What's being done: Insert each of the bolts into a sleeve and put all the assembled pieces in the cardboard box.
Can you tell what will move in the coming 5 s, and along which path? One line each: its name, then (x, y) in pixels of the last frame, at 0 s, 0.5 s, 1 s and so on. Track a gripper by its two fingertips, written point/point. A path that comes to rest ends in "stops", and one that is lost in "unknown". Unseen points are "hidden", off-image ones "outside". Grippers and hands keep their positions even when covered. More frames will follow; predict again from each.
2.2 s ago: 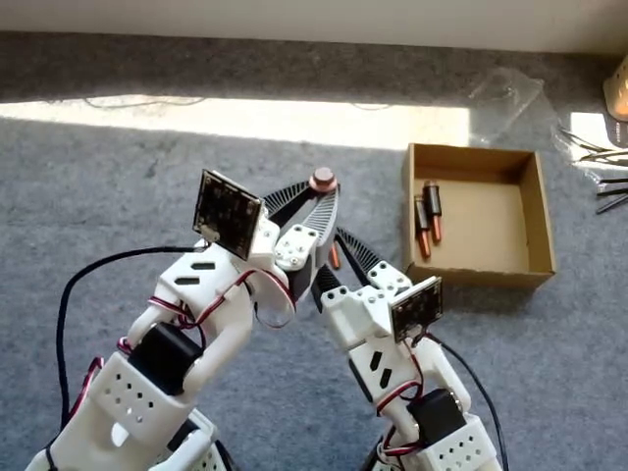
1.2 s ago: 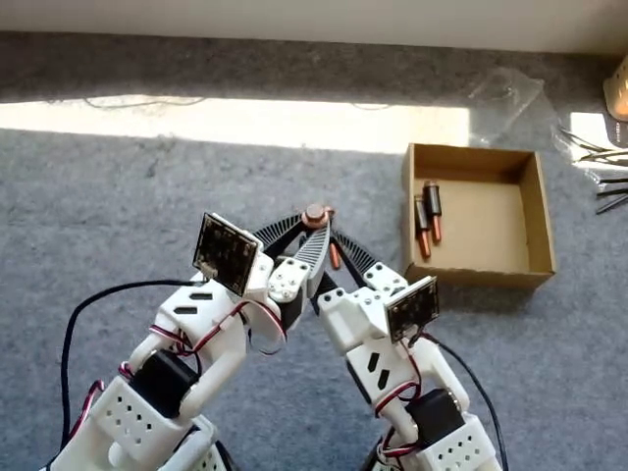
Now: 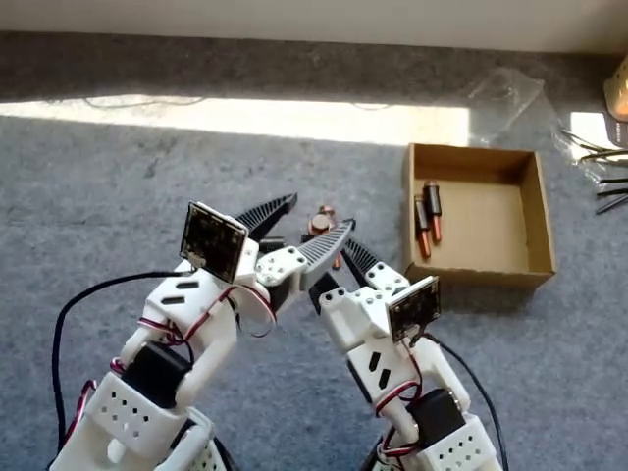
copper bolt: (321, 237) (327, 237) (356, 228) (399, 238) (428, 226) hidden hidden hidden hidden (449, 228) hidden
black sleeve: (321, 242) (327, 242) (355, 233) (399, 242) (428, 230) hidden hidden hidden hidden (450, 218) hidden
left gripper: (295, 195)/(353, 221) (204, 169)/(246, 172) (158, 179)/(170, 181) (159, 208)/(164, 208) (166, 238)/(172, 238) (169, 250)/(175, 250) (171, 258)/(177, 258) (171, 258)/(177, 258) (171, 258)/(177, 258) (169, 260)/(175, 260) (165, 266)/(171, 266)
right gripper: (309, 238)/(332, 231) (313, 237)/(339, 230) (342, 225)/(369, 221) (385, 236)/(412, 235) (413, 225)/(441, 224) (435, 213)/(459, 214) (455, 203)/(475, 205) (449, 206)/(471, 209) (443, 209)/(467, 213) (430, 206)/(456, 208) (405, 192)/(433, 190)

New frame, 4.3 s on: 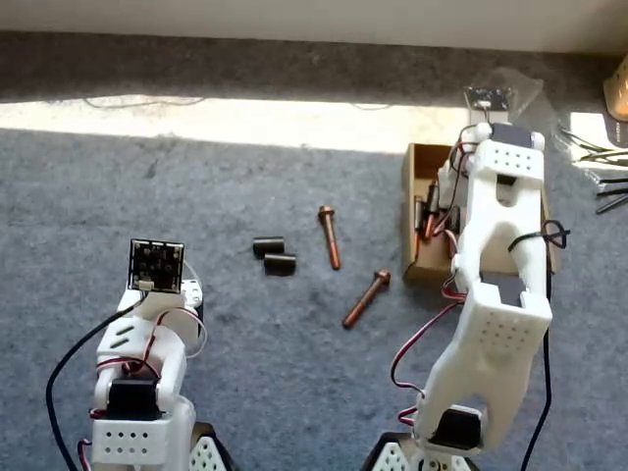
left gripper: (171, 258)/(177, 258) (167, 264)/(173, 264) (163, 269)/(169, 269) (161, 272)/(167, 272) (160, 270)/(166, 270) (160, 269)/(166, 269) (160, 269)/(166, 269) (160, 269)/(166, 269) (158, 269)/(164, 269) (150, 275)/(155, 275) (146, 278)/(152, 278)
right gripper: (440, 211)/(465, 215) (415, 198)/(442, 197) (391, 185)/(420, 179) (375, 186)/(405, 177) (374, 208)/(402, 200) (368, 229)/(395, 220) (343, 241)/(371, 229) (308, 255)/(326, 235) (287, 265)/(293, 240) (284, 273)/(286, 249) (281, 278)/(282, 253)

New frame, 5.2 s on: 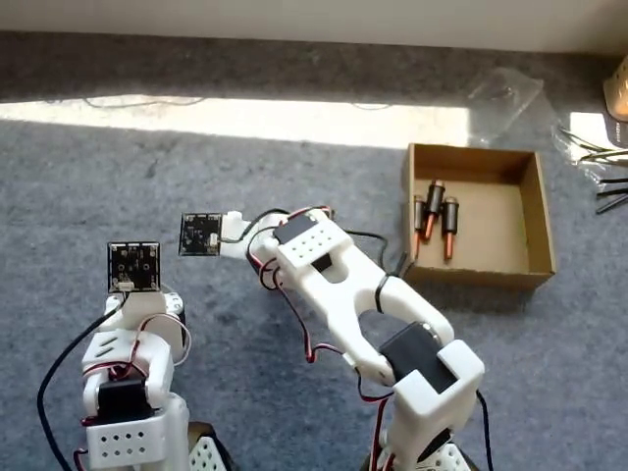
black sleeve: hidden hidden hidden hidden hidden hidden hidden hidden hidden (377, 233) (394, 255)
left gripper: (146, 278)/(152, 278) (146, 278)/(152, 278) (146, 278)/(152, 278) (146, 278)/(152, 278) (146, 277)/(152, 277) (146, 277)/(152, 277) (146, 276)/(152, 276) (146, 273)/(152, 273) (146, 272)/(152, 272) (147, 262)/(153, 262) (157, 258)/(163, 258)
right gripper: (279, 280)/(280, 254) (282, 279)/(286, 257) (285, 279)/(293, 259) (291, 279)/(301, 262) (298, 278)/(312, 264) (306, 278)/(322, 267) (306, 277)/(322, 266) (318, 254)/(335, 242) (343, 227)/(361, 214) (368, 242)/(390, 232) (381, 257)/(407, 251)

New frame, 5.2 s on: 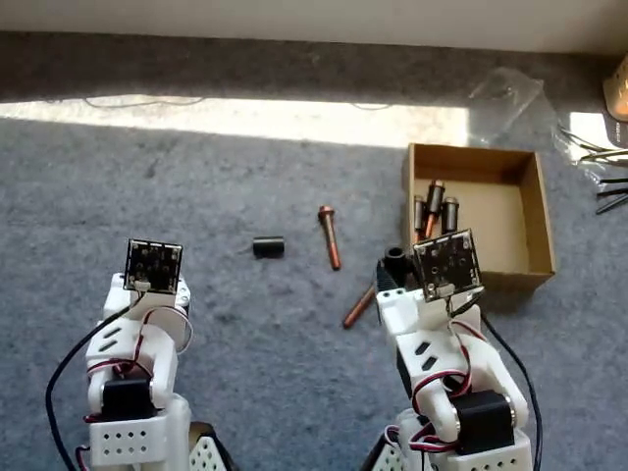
black sleeve: (394, 262) (418, 262) (441, 262) stops
left gripper: (163, 258)/(169, 258) (170, 245)/(176, 245) (177, 233)/(184, 233) (239, 219)/(253, 222) (301, 206)/(323, 212) (310, 220)/(343, 221) (311, 216)/(334, 217) (314, 216)/(335, 216) stops
right gripper: (381, 262)/(407, 257) (403, 260)/(430, 259) (426, 258)/(453, 261) stops

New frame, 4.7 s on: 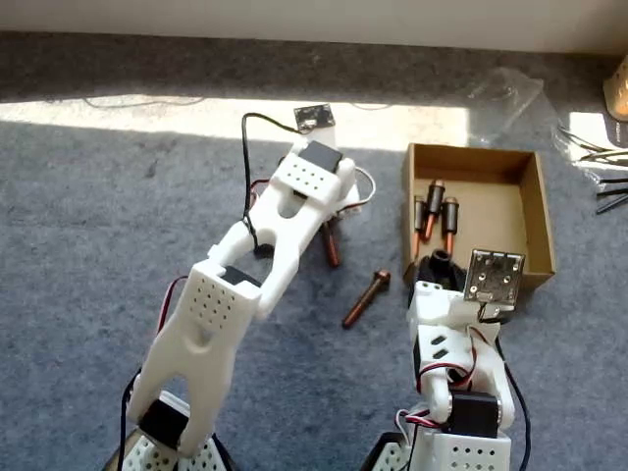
black sleeve: (440, 264) (438, 264) (437, 263) (434, 264) (409, 264) (355, 262) (314, 255) (324, 241) stops
copper bolt: (329, 234) (320, 231) (311, 229) (296, 226) (282, 219) (276, 207) (256, 199) (265, 170) (284, 178) (303, 186) (309, 192)
left gripper: (319, 217)/(335, 214) (314, 212)/(330, 212) (309, 206)/(325, 209) (299, 202)/(314, 209) (285, 200)/(299, 209) (271, 196)/(287, 206) (251, 185)/(271, 192) (259, 152)/(282, 158) (277, 159)/(301, 164) (295, 167)/(320, 170) (300, 173)/(325, 175)
right gripper: (425, 260)/(452, 263) (423, 260)/(451, 263) (422, 259)/(449, 262) (419, 260)/(446, 263) (395, 261)/(422, 262) (341, 260)/(369, 255) (300, 252)/(326, 243) (309, 238)/(336, 230) stops

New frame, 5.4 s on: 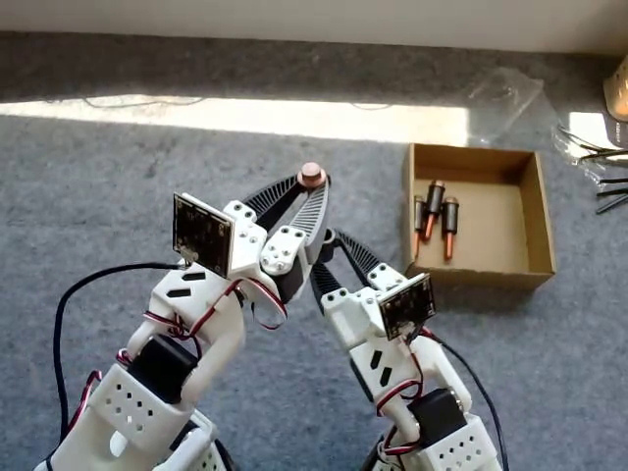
black sleeve: (326, 244) (326, 244) (326, 244) hidden (324, 250) (324, 251) (324, 252) (346, 244) (381, 254) hidden hidden
copper bolt: (311, 194) (321, 199) (320, 207) (323, 228) (324, 243) (324, 246) (324, 248) (346, 240) (381, 251) (414, 247) (446, 230)
left gripper: (303, 176)/(328, 178) (313, 181)/(339, 184) (311, 189)/(336, 192) (315, 212)/(338, 216) (316, 213)/(357, 229) (266, 199)/(321, 215) (204, 182)/(269, 196) (145, 182)/(167, 185) (152, 214)/(158, 213) (161, 232)/(167, 232) (162, 238)/(168, 238)
right gripper: (313, 240)/(337, 232) (313, 241)/(337, 233) (313, 242)/(337, 234) (313, 244)/(337, 235) (311, 246)/(337, 237) (311, 247)/(337, 238) (310, 247)/(337, 238) (332, 236)/(359, 230) (367, 249)/(393, 245) (401, 246)/(426, 243) (436, 226)/(458, 226)

